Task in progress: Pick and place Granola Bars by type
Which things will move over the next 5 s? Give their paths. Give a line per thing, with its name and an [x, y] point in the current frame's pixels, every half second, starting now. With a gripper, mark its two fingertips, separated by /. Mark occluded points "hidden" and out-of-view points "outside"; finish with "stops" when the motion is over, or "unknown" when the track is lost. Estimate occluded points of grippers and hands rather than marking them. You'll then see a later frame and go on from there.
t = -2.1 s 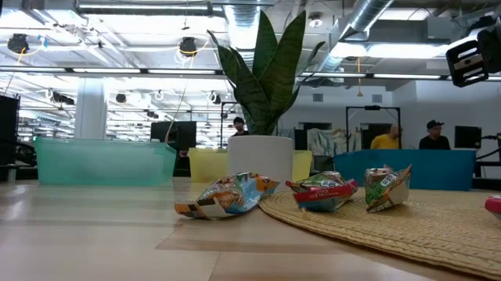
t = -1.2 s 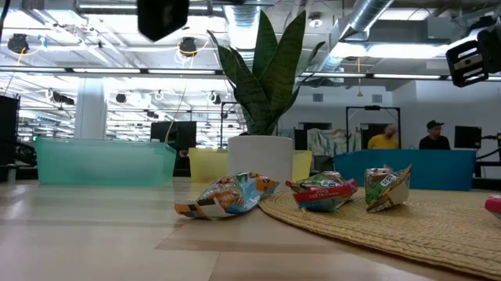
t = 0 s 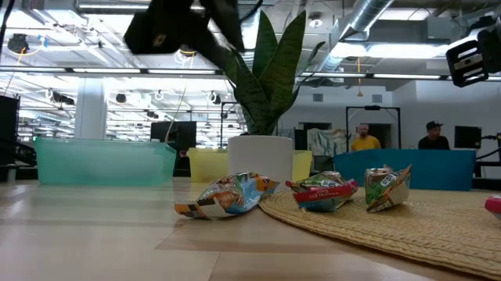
blue and orange granola bar: [228, 195] [228, 195] [224, 195] [219, 195] [219, 193] [220, 190] [221, 188] hidden hidden hidden [169, 3]
robot's left gripper: [229, 67]/[242, 53] [214, 134]/[243, 116] [212, 184]/[257, 169] [208, 213]/[248, 205] [207, 216]/[233, 212] [212, 216]/[217, 215] [251, 156]/[254, 154] [290, 33]/[292, 29] outside outside outside

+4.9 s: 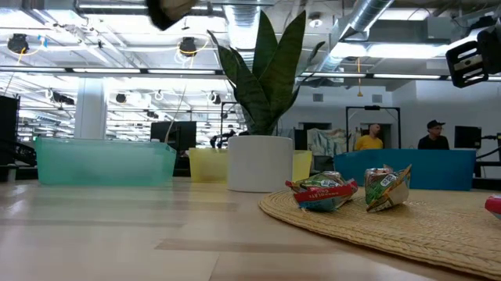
blue and orange granola bar: [184, 0] [108, 14] [67, 25] [78, 39] [102, 73] [107, 93] [110, 117] [118, 145] [119, 162] [119, 171] [119, 171]
robot's left gripper: outside [125, 9]/[124, 6] [80, 25]/[78, 23] [83, 43]/[81, 41] [107, 81]/[107, 80] [111, 95]/[112, 94] [114, 120]/[115, 120] [118, 148]/[118, 148] [120, 149]/[121, 150] [121, 148]/[123, 149] [147, 107]/[149, 106]

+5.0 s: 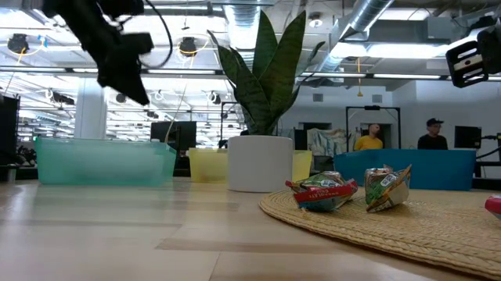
green and orange granola bar: [387, 188] [387, 188] [387, 188] [387, 188] [387, 188] [387, 188] [387, 188] [387, 188] [395, 189] [404, 190] [404, 190]
robot's left gripper: [147, 107]/[149, 106] [145, 53]/[142, 46] [118, 32]/[114, 17] [131, 10]/outside [208, 40]/outside [259, 93]/[301, 49] [288, 147]/[341, 120] [292, 158]/[344, 138] [289, 176]/[342, 161] [301, 216]/[363, 203] [302, 213]/[332, 209]

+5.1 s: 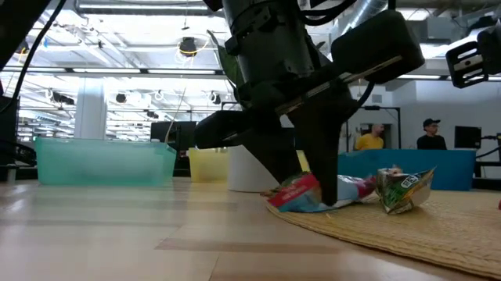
red and blue granola bar: [319, 193] [341, 173] [399, 90] hidden hidden [366, 16] [334, 46] [305, 71] [288, 81] [270, 91] [258, 101]
green and orange granola bar: [404, 190] [418, 190] stops
robot's left gripper: [305, 213]/[327, 210] [333, 201]/[338, 200] [417, 82]/[422, 79] outside outside outside [337, 53]/[339, 52] [312, 72]/[313, 71] [294, 88]/[295, 88] [256, 105]/[257, 105] [252, 105]/[253, 105]

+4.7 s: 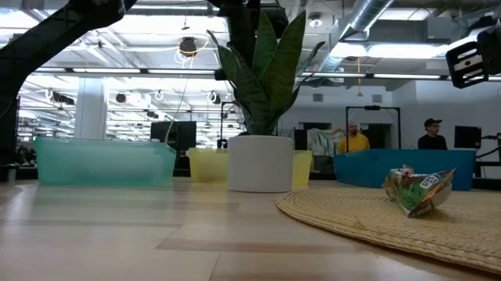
red and blue granola bar: [261, 97] [256, 105] [249, 117] [242, 130] [235, 143] [233, 152] [233, 160] [233, 168] stops
robot's left gripper: [253, 105]/[254, 105] [248, 106]/[249, 106] [248, 119]/[249, 119] [234, 129]/[235, 129] [226, 141]/[227, 141] [221, 148]/[226, 147] [227, 141]/[233, 140] [255, 91]/[261, 88] [302, 11]/[302, 3] outside outside

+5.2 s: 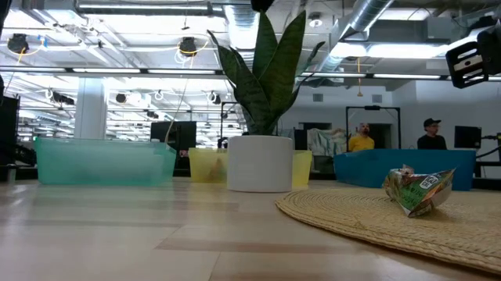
green and orange granola bar: [418, 190] [418, 190] [418, 190] [418, 190] [418, 190] [418, 190] [418, 190] [418, 190] [415, 190] [408, 190] [402, 190]
robot's left gripper: outside outside outside outside [348, 5]/outside [363, 56]/[383, 36] [427, 64]/[456, 38] [400, 123]/[463, 77] [379, 195]/[454, 162] [365, 200]/[425, 178] [390, 188]/[398, 185]
robot's right gripper: outside outside [433, 52]/[414, 65] [407, 66]/[395, 76] stops

